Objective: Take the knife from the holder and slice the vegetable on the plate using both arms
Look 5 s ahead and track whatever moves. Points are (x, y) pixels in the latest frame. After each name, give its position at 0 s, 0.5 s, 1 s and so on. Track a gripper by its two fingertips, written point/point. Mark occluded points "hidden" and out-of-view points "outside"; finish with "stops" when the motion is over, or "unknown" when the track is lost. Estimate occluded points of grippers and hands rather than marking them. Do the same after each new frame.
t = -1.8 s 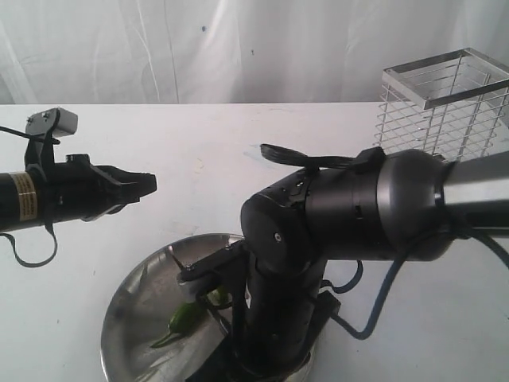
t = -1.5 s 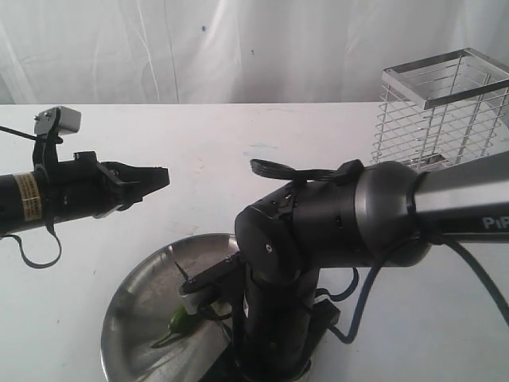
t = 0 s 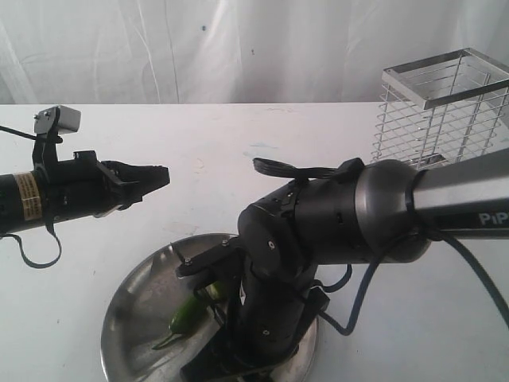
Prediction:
black knife: (218, 315) (218, 315) (217, 315) (217, 315) (217, 318) (218, 325) (222, 334) (224, 338) stops
small green cucumber: (188, 318) (188, 318) (188, 318) (188, 318) (186, 319) (186, 323) (189, 329) stops
cucumber slice: (217, 291) (217, 291) (217, 291) (217, 291) (216, 293) (217, 298) (221, 304) stops
robot's left gripper: (171, 175)/(173, 174) (174, 180)/(175, 179) (186, 197)/(187, 197) (191, 222)/(193, 222) (195, 270)/(197, 270) stops
robot's right gripper: outside/(256, 373) outside/(253, 379) outside/(253, 379) outside/(253, 380) outside/(254, 380) outside outside outside outside outside outside

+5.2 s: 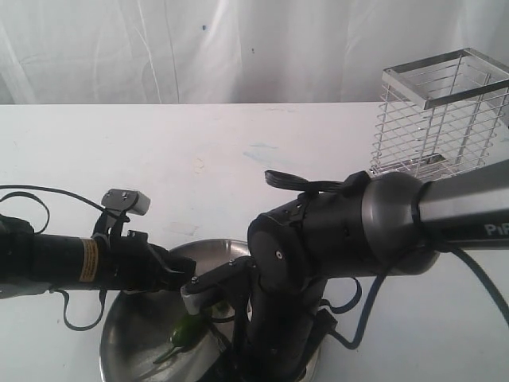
black knife: (221, 338) (220, 337) (219, 337) (223, 346) (222, 340) (221, 327) (221, 319) (223, 317) (229, 295) (231, 302) (217, 319)
small green cucumber: (188, 330) (185, 329) (184, 330) (188, 340) (188, 332) (189, 319) (190, 313) (190, 312) (187, 282) (182, 286) (168, 303)
round steel plate: (209, 323) (208, 322) (208, 322) (209, 324) (209, 325) (210, 324) (210, 322) (211, 321) (208, 310) stops
cucumber slice: (221, 307) (219, 306) (218, 307) (220, 312) (221, 308) (220, 299) (220, 294) (220, 292) (220, 270) (229, 267) hidden
robot's left gripper: (196, 270)/(198, 270) (210, 261)/(212, 262) (198, 280)/(200, 280) (200, 282)/(202, 282) (220, 263)/(221, 263) (209, 266)/(211, 266) (204, 274)/(206, 274) (210, 267)/(211, 267) (211, 218)/(213, 218) (199, 233)/(201, 233) (195, 244)/(197, 244)
robot's right gripper: outside outside outside outside outside outside outside outside/(265, 376) (248, 337)/(261, 328) (245, 376)/(258, 367) outside/(254, 374)

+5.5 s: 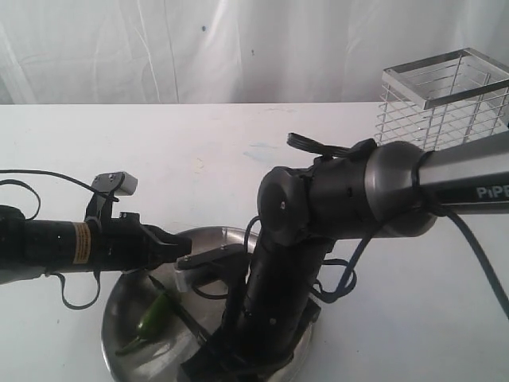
black knife: (203, 336) (223, 332) (236, 322) (240, 318) (241, 321) (241, 325) (246, 331) (243, 326) (250, 306) (248, 289) (240, 275)
small green cucumber: (154, 320) (173, 312) (192, 304) (200, 302) (201, 306) (203, 310) (202, 313) (196, 316) stops
robot's left gripper: (195, 245)/(196, 245) (196, 256)/(198, 256) (204, 273)/(206, 273) (207, 248)/(209, 248) (209, 253)/(211, 253) (216, 267)/(218, 268) (239, 289)/(241, 290) (228, 276)/(230, 277) (215, 234)/(218, 235) (134, 201)/(137, 202) (47, 226)/(50, 224)
robot's right gripper: outside outside outside/(290, 380) outside/(291, 379) outside/(291, 379) outside/(291, 379) outside outside outside/(307, 380) (266, 357)/(280, 348) (248, 328)/(261, 325)

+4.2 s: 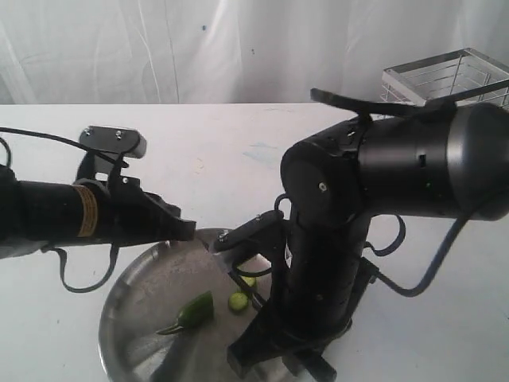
black knife: (253, 298) (245, 283) (237, 271) (227, 298) (224, 310) stops
robot's left gripper: (178, 214)/(180, 214) (115, 192)/(118, 192) (46, 245)/(49, 244) (46, 255)/(49, 254) (40, 284)/(43, 283) (37, 298)/(40, 297) stops
robot's right gripper: (292, 373)/(306, 362) (239, 332)/(253, 327) (242, 328)/(254, 325) (237, 329)/(256, 323) (307, 195)/(308, 194) (396, 177)/(396, 177) (487, 244)/(487, 244) outside outside outside outside

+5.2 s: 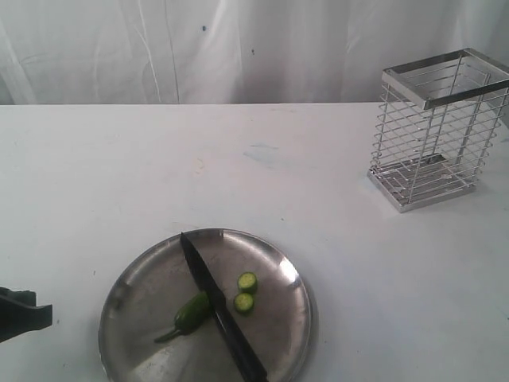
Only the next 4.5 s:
robot's left gripper: (36, 299)/(39, 298) (35, 299)/(38, 299) outside outside outside outside outside stops

